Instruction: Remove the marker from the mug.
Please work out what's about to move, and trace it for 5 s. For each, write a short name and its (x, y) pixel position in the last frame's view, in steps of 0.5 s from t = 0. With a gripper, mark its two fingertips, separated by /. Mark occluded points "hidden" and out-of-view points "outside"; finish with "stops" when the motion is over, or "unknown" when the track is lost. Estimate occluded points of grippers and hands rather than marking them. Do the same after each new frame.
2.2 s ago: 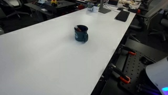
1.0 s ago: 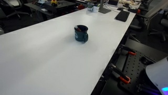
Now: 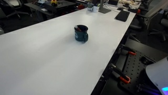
gripper: outside/(94, 4) (90, 3)/(86, 7) (85, 8)/(81, 12) (83, 17)/(79, 22) (83, 20)/(81, 24) (84, 22)/(83, 26) (83, 22)/(82, 27) (83, 22)/(82, 27) (78, 26)/(77, 32) stops

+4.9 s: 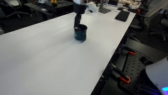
gripper: (78, 25)/(77, 31) (79, 25)/(77, 30) (79, 25)/(78, 30) (79, 27)/(78, 30) (79, 27)/(79, 31) (79, 27)/(78, 30) (79, 26)/(78, 29) (79, 26)/(78, 29) (78, 27)/(78, 29) (78, 26)/(77, 27) (78, 24)/(77, 27)

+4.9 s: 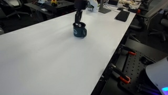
gripper: (78, 25)/(77, 27) (77, 18)/(75, 22) (79, 15)/(77, 20) (79, 16)/(77, 21) (77, 20)/(73, 25) (78, 22)/(75, 26) (79, 18)/(81, 22) (79, 19)/(82, 23) (80, 25)/(84, 28) stops

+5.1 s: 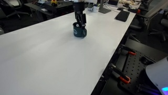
gripper: (79, 25)/(83, 29) (77, 19)/(82, 23) (76, 20)/(83, 23) (76, 23)/(84, 25) (76, 25)/(83, 26) (77, 25)/(84, 26) (76, 25)/(84, 26) (78, 25)/(82, 25) (77, 25)/(83, 26) (78, 28)/(83, 28) (80, 30)/(82, 30)

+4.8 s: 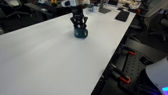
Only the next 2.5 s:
white marker with red cap: (80, 29) (80, 29) (78, 23) (73, 13) (68, 21) (66, 31)
gripper: (79, 30)/(82, 30) (80, 30)/(82, 30) (78, 23)/(80, 24) (71, 13)/(73, 14) (67, 22)/(68, 23) (66, 33)/(66, 34)

